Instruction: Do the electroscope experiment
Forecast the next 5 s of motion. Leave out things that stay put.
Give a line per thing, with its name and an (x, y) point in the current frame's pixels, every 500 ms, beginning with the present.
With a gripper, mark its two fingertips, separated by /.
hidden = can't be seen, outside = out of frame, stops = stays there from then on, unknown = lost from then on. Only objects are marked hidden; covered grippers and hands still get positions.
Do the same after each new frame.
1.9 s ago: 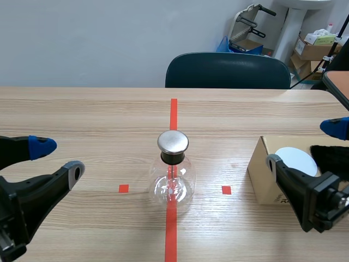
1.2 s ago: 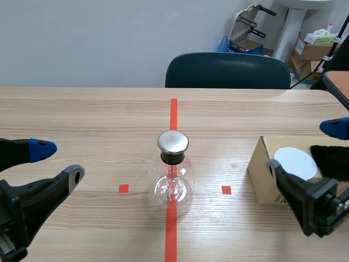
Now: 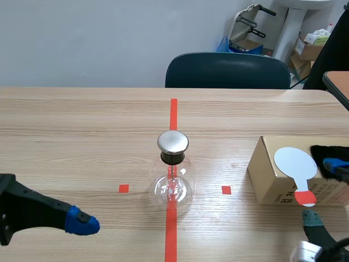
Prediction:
robot's left gripper: (96, 235)/outside (104, 199)/(115, 244) (106, 200)/(118, 245) stops
robot's right gripper: (305, 216)/(329, 171) (293, 213)/(311, 170) (295, 215)/(311, 172) (302, 196)/(302, 195) stops

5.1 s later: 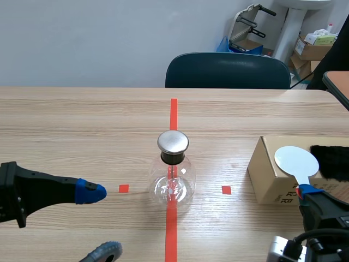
white plastic paddle: (298, 169) (299, 169) (320, 104) (268, 79) (241, 102) (237, 113) stops
robot's left gripper: (106, 199)/(118, 243) (106, 199)/(118, 244) (106, 201)/(118, 245) (100, 180)/(104, 190) (115, 186)/(115, 186) (129, 181)/(129, 181) (135, 189)/(135, 189) (140, 193)/(140, 193) stops
robot's right gripper: (303, 196)/(303, 195) (304, 194)/(304, 194) (324, 129)/(325, 128) (269, 98)/(270, 97) (240, 132)/(241, 131) (239, 137)/(239, 137) stops

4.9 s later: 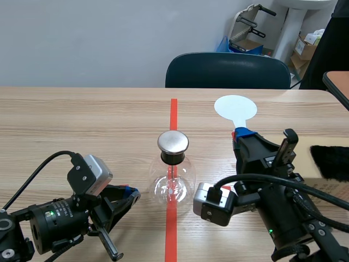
white plastic paddle: (237, 114) (237, 114) (237, 114) (237, 114) (224, 117) (185, 131) (167, 141) (182, 132) (236, 116) (253, 115) (225, 122)
robot's right gripper: (239, 139)/(239, 138) (239, 139)/(239, 138) (239, 139)/(239, 138) (239, 139)/(239, 138) (238, 139)/(239, 138) (196, 157)/(196, 156) (181, 169)/(181, 168) (190, 161)/(190, 160) (241, 138)/(241, 137) (259, 139)/(259, 139) (233, 144)/(233, 144)

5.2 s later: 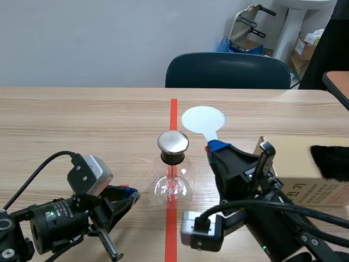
white plastic paddle: (205, 126) (172, 142) (180, 138) (218, 125) (260, 116) (268, 115) (268, 115) (268, 115) (266, 115) (276, 111) (310, 115)
robot's left gripper: (139, 195)/(139, 195) (139, 195)/(139, 195) (139, 195)/(139, 195) (141, 195)/(141, 195) (141, 194)/(141, 194) (141, 195)/(141, 195) (141, 195)/(141, 195) (141, 195)/(141, 195) (141, 195)/(141, 195) (141, 195)/(141, 195) (126, 186)/(131, 193)
robot's right gripper: (213, 152)/(213, 151) (186, 168)/(186, 168) (186, 169)/(186, 168) (226, 146)/(226, 146) (263, 139)/(263, 138) (265, 139)/(265, 138) (265, 139)/(265, 138) (265, 139)/(265, 138) (265, 139)/(265, 138) (272, 127)/(273, 126) (328, 151)/(329, 150)

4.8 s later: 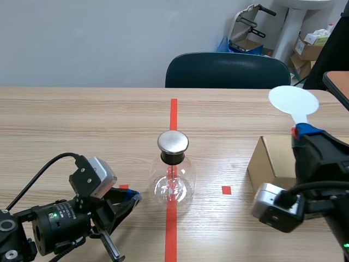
white plastic paddle: (295, 107) (334, 128) (348, 154) (348, 177) (348, 180) (337, 186) (345, 185) (348, 184) (348, 183) hidden (348, 183)
robot's left gripper: (140, 197)/(140, 197) (108, 192)/(113, 201) (67, 226)/outside (66, 248)/outside (72, 235)/outside (72, 234)/outside (72, 234)/outside (72, 234)/outside (72, 234)/outside (72, 232)/outside (72, 232)/outside
robot's right gripper: (300, 135)/(300, 134) outside outside outside outside outside outside outside outside outside outside

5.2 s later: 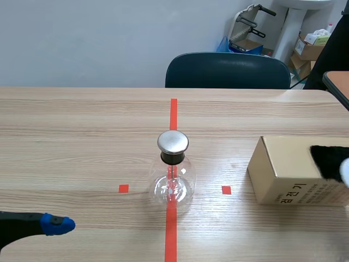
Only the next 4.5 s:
white plastic paddle: (348, 183) hidden hidden hidden hidden hidden (348, 187) (345, 189) (345, 190) (348, 190)
robot's right gripper: outside outside outside outside outside outside (340, 227)/(340, 226) (340, 227)/(340, 227) outside outside

